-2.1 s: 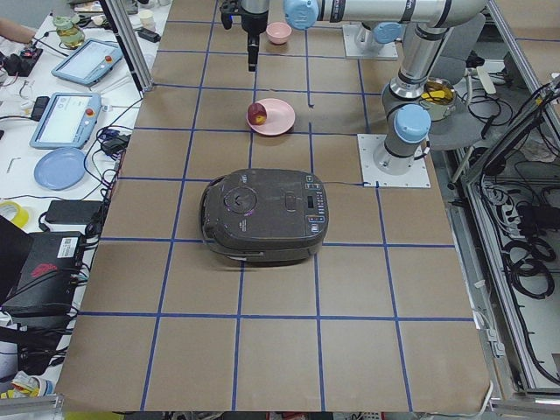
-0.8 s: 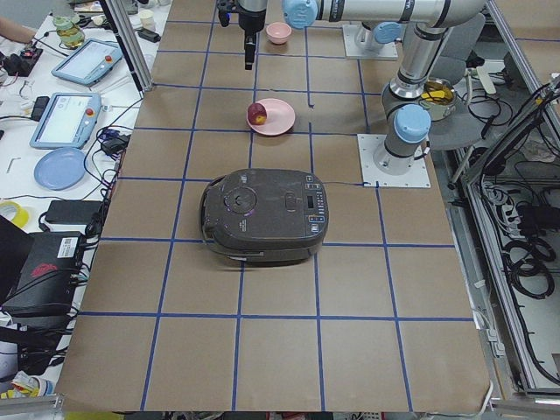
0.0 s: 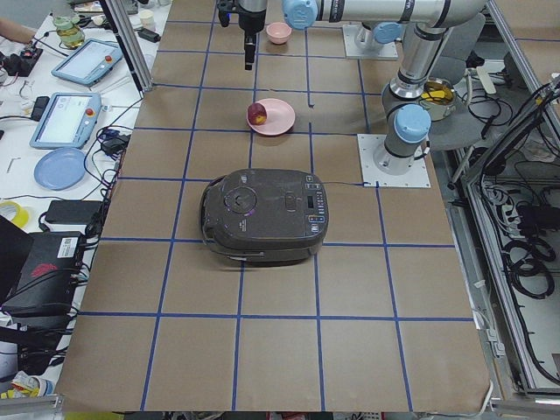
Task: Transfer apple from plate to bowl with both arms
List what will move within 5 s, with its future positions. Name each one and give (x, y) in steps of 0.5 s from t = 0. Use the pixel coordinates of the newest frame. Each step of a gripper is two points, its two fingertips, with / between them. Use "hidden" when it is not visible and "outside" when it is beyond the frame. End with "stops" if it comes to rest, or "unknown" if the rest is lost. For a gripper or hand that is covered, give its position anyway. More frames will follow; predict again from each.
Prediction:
red apple: (256, 114) (256, 114) (256, 114) (256, 114) (256, 114) (256, 114) (256, 114) (256, 114) (257, 114) (257, 113) (252, 102)
robot's left gripper: (249, 72)/(249, 54) (250, 72)/(250, 54) (251, 72)/(251, 54) (250, 73)/(250, 56) (251, 71)/(251, 54) (253, 82)/(252, 64) (258, 104)/(252, 87) (261, 114)/(254, 99) (262, 122)/(255, 107) (261, 123)/(256, 113) (254, 112)/(250, 101)
robot's right gripper: outside outside outside outside outside outside (261, 10)/outside (275, 32)/(278, 22) (281, 38)/(283, 32) stops

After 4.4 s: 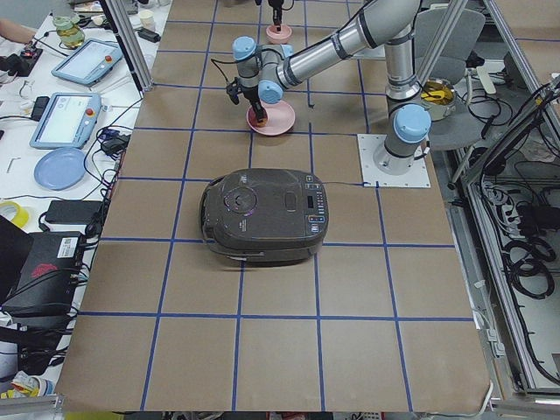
red apple: (257, 115) (252, 104) (247, 93) (246, 84) (249, 78) (252, 72) (258, 66) (267, 61) (272, 59) stops
small pink bowl: (278, 33) hidden hidden hidden hidden hidden (273, 65) stops
robot's left gripper: (261, 124)/(257, 114) (255, 114)/(251, 103) (250, 102)/(247, 91) (248, 94)/(246, 82) (250, 91)/(249, 79) (253, 87)/(250, 75) (260, 71)/(257, 59) (270, 65)/(266, 54) (277, 68)/(273, 57) (277, 71)/(274, 57) (270, 68)/(268, 52)
robot's right gripper: (282, 37)/(283, 34) (281, 35)/(281, 34) (276, 40)/(276, 39) (279, 57)/(279, 56) (280, 63)/(280, 62) (272, 52)/(275, 44) (271, 13)/(276, 1) outside outside stops

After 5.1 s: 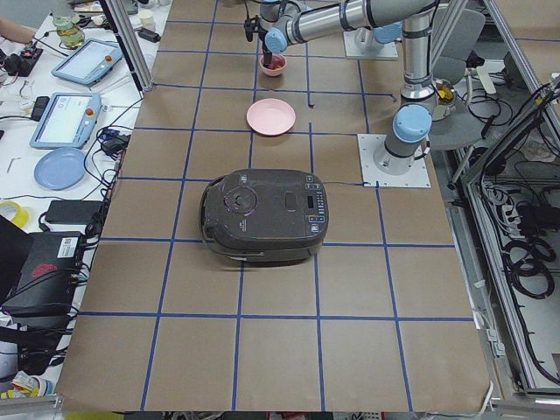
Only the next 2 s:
robot's left gripper: (266, 70)/(264, 54) (247, 88)/(246, 70) (253, 77)/(251, 60) (261, 67)/(258, 50) (263, 69)/(260, 52)

